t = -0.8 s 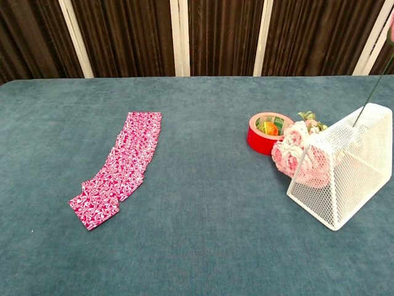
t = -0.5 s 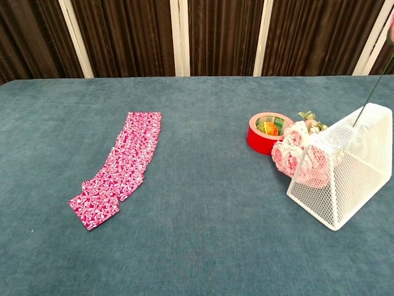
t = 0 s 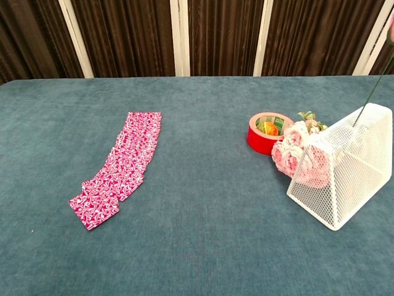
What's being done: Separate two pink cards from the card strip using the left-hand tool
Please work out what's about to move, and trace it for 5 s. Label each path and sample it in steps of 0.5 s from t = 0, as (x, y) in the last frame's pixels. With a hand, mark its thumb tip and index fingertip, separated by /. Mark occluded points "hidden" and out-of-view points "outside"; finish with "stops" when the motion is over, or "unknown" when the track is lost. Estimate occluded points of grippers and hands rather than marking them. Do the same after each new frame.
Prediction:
pink patterned card: (94, 206) (94, 206) (94, 206) (94, 206) (94, 206) (94, 206) (94, 206) (95, 208) (84, 224) (77, 233) (71, 237)
left robot hand with orange fingertip: outside outside outside (0, 154)/(16, 125) (10, 199)/(62, 176) (33, 208)/(81, 187) (52, 218)/(96, 198) (54, 225)/(98, 205) (32, 243)/(82, 223) (14, 241)/(71, 220) (3, 225)/(64, 204)

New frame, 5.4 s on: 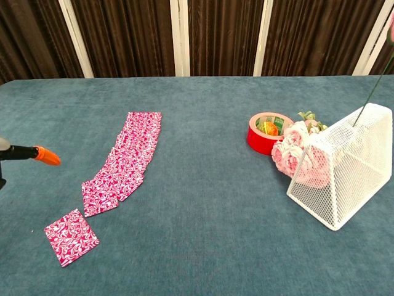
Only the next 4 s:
pink patterned card: (99, 195) (99, 195) (99, 195) (101, 194) (92, 191) (68, 189) (33, 190) (9, 192) (9, 192)
left robot hand with orange fingertip: (6, 181)/(60, 163) (39, 188)/(81, 173) (53, 201)/(92, 187) (60, 205)/(98, 191) (51, 204)/(89, 190) (26, 203)/(65, 188) (3, 204)/(28, 188) outside outside

